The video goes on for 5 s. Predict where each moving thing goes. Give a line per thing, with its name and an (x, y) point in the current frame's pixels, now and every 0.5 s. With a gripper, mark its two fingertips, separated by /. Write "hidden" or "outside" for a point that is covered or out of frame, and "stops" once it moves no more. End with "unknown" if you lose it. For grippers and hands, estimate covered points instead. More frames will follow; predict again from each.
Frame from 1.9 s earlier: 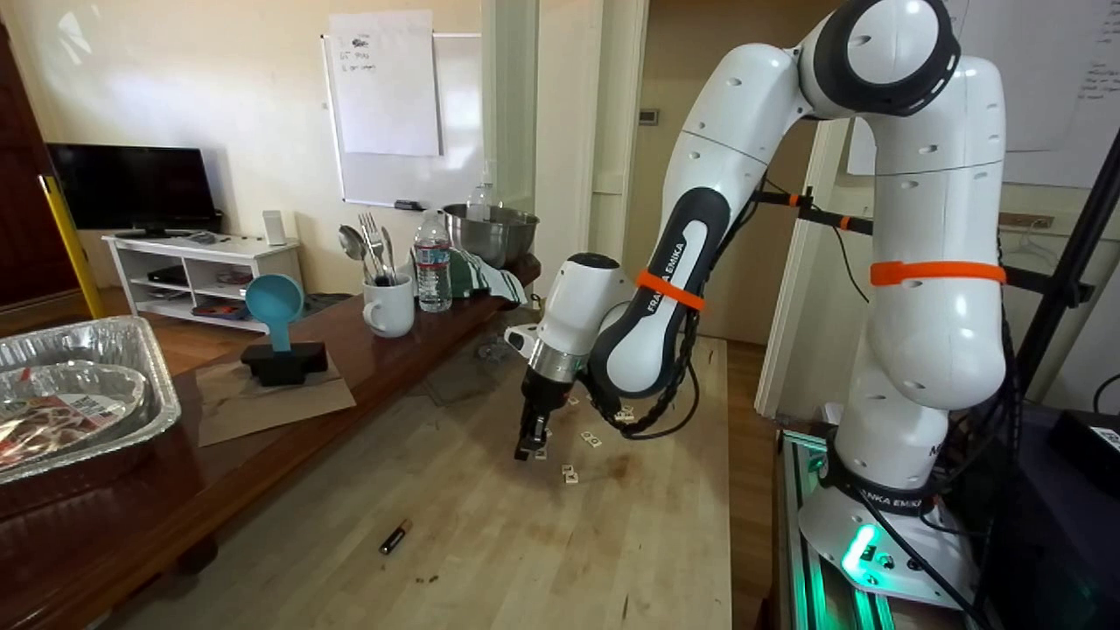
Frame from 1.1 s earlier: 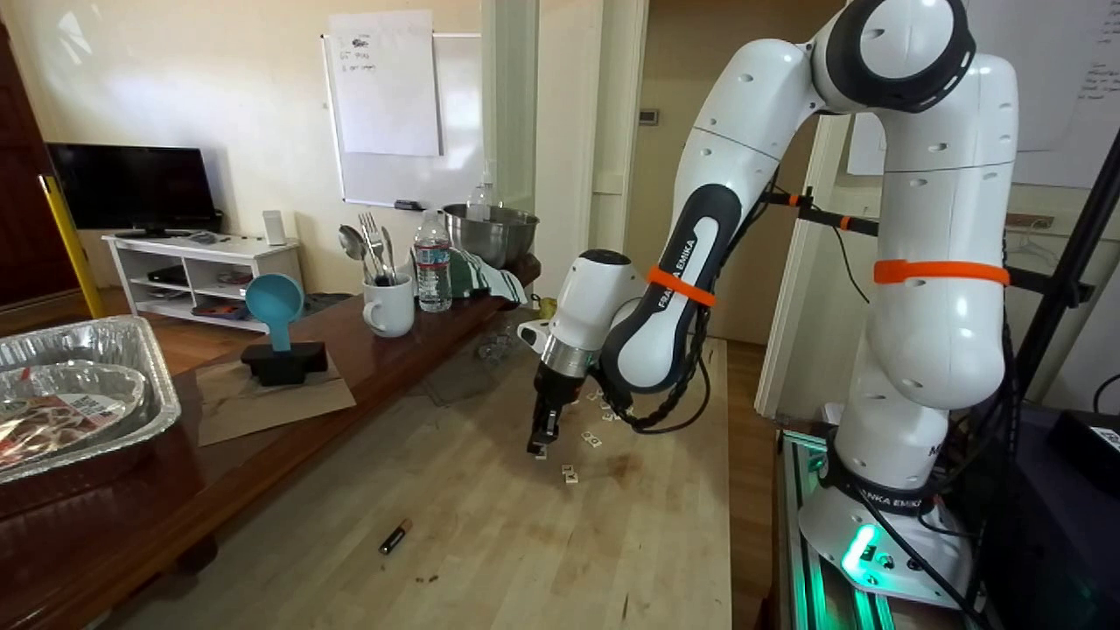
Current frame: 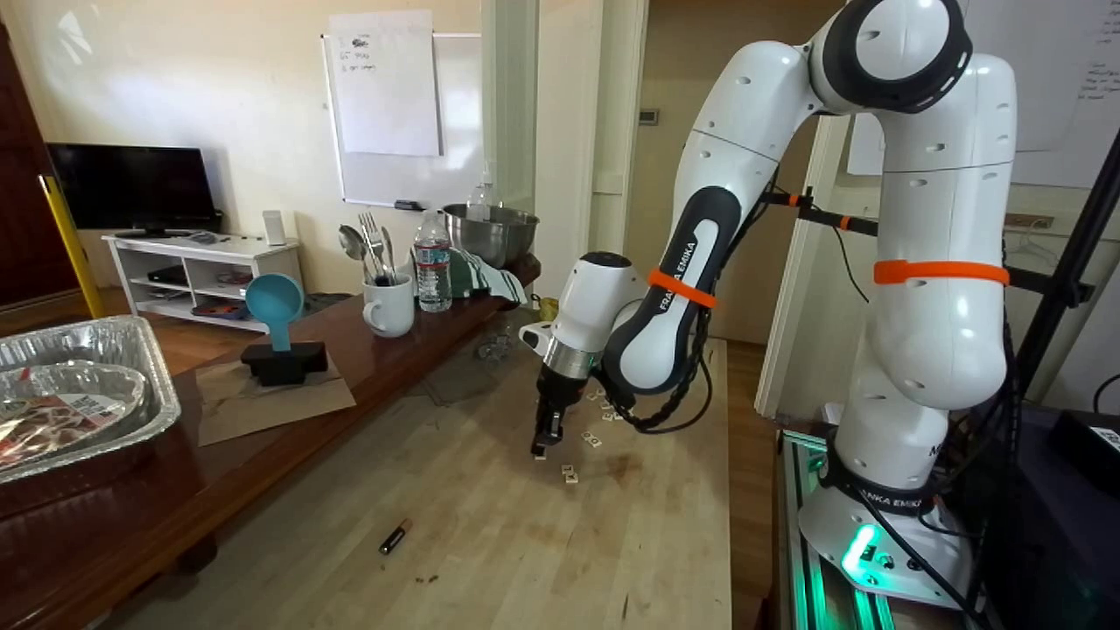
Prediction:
gripper: (536, 452)/(536, 452) (548, 451)/(548, 452) (572, 429)/(572, 430) stops

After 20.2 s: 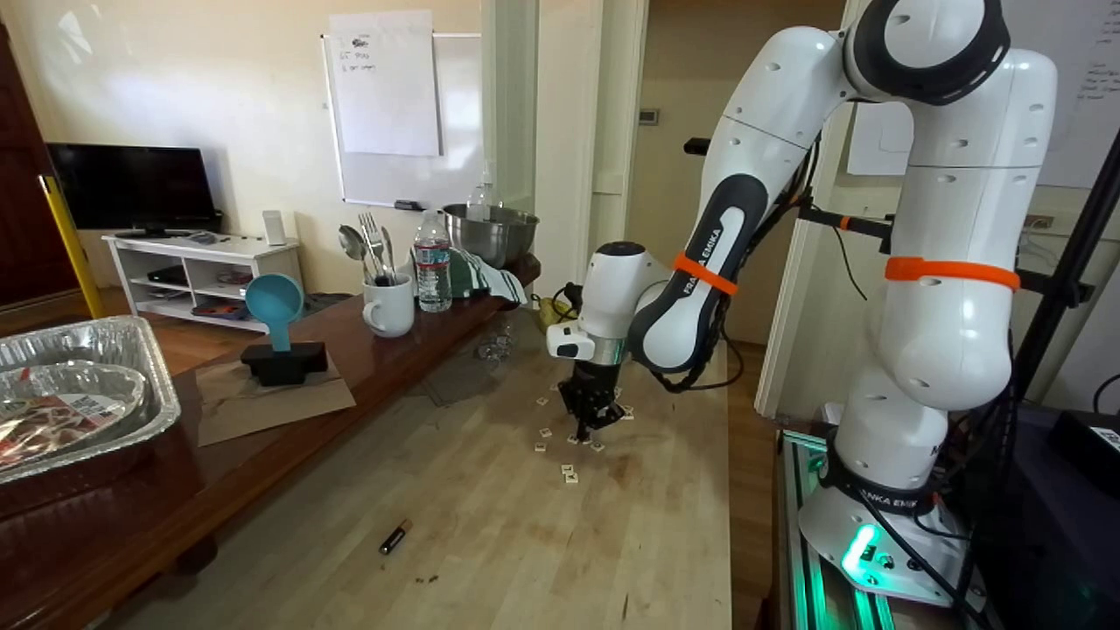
gripper: (582, 437)/(582, 438) (582, 438)/(582, 438) (582, 438)/(582, 438) (582, 438)/(582, 439) (583, 437)/(584, 437) (585, 434)/(585, 434) (578, 429)/(578, 429) (579, 425)/(579, 425) (584, 427)/(585, 428) (582, 420)/(582, 421) (573, 396)/(573, 396)

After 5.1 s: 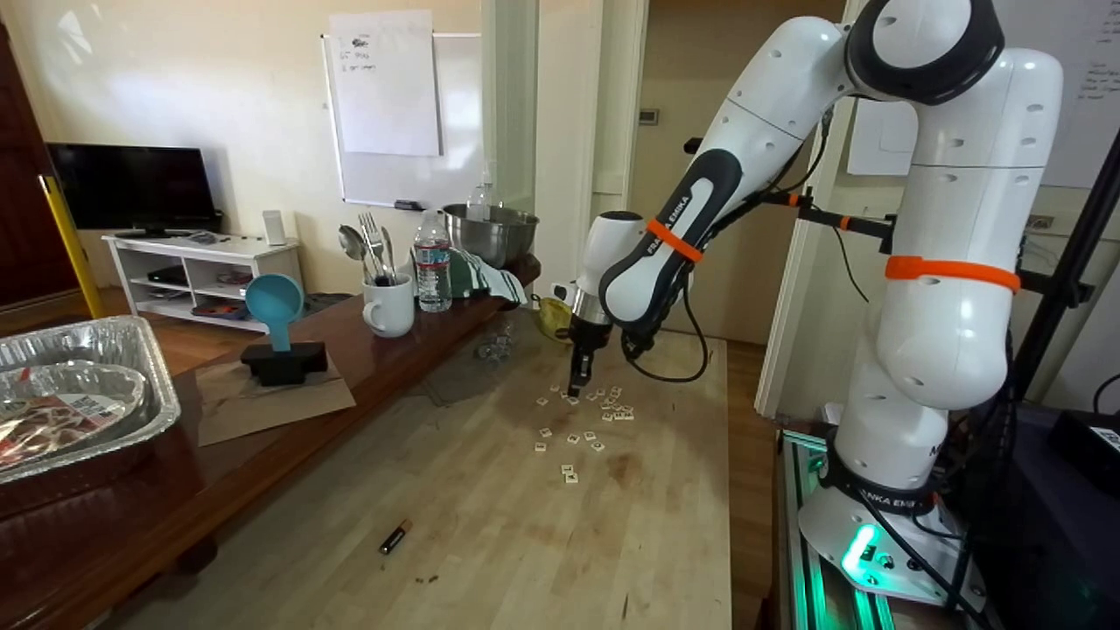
gripper: (572, 395)/(572, 395) (567, 395)/(567, 395) (565, 392)/(564, 392) (563, 394)/(563, 395) (547, 413)/(547, 413) (554, 427)/(554, 427) (568, 435)/(568, 435) (572, 441)/(573, 441) (573, 447)/(573, 447) (575, 456)/(575, 456) (593, 458)/(593, 458)

